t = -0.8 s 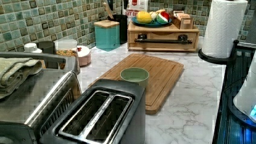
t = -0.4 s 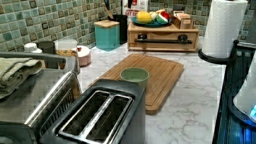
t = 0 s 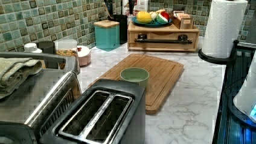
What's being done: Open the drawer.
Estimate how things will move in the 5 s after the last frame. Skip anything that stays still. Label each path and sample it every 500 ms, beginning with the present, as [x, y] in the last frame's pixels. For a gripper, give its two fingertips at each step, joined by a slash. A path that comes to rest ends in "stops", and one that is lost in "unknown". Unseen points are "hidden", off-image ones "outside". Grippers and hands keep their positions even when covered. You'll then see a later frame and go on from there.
black robot gripper: [112, 17]/[131, 14] [135, 29]/[144, 25] [145, 30]/[151, 24] [150, 29]/[154, 23] [152, 31]/[156, 25] [155, 36]/[158, 30] [155, 38]/[158, 32] [156, 44]/[159, 38] [157, 49]/[160, 42] [159, 52]/[162, 45] [162, 54]/[164, 47]

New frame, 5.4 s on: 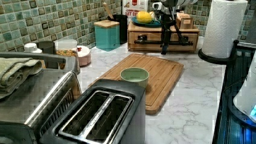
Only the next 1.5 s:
wooden drawer with black handle: [162, 39] [163, 43] [165, 49] [165, 49]
black robot gripper: [163, 54]/[164, 50] [161, 62]/[162, 57] [160, 71]/[161, 66] [158, 72]/[159, 64]

